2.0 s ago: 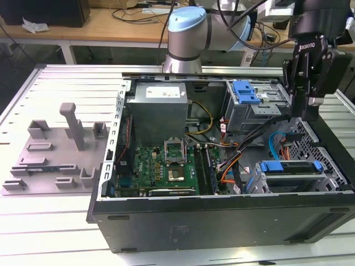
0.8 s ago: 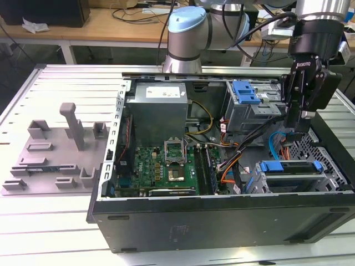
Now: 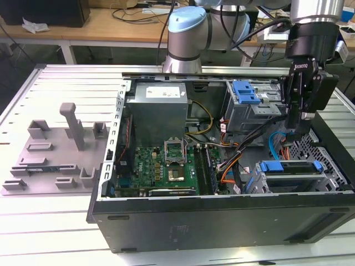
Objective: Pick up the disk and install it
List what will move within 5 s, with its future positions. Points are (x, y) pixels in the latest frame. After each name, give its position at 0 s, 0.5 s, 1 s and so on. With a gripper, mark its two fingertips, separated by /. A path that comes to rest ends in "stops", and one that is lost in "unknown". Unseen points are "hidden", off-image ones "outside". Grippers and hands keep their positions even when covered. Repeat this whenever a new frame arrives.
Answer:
gripper: (293, 128)/(303, 132) (293, 128)/(302, 132) (292, 129)/(301, 133) (294, 129)/(304, 134) (295, 130)/(304, 134) (292, 130)/(301, 134) (291, 130)/(301, 134) (293, 132)/(300, 135) (294, 134)/(302, 138) (294, 135)/(301, 139) (296, 137)/(299, 138)

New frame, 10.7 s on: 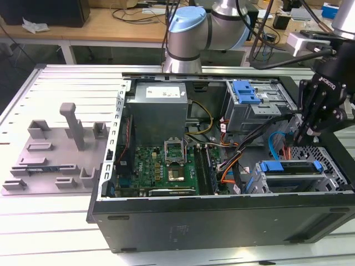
black SATA power connector: (302, 141) (304, 143) (305, 145) (307, 148) (309, 149) (309, 150) (310, 151) stops
gripper: (302, 140)/(304, 142) (304, 141)/(305, 144) (306, 143)/(308, 145) (309, 146)/(310, 149) (309, 148)/(311, 150) (309, 149)/(311, 152) (310, 149)/(311, 152) (312, 150)/(314, 153) stops

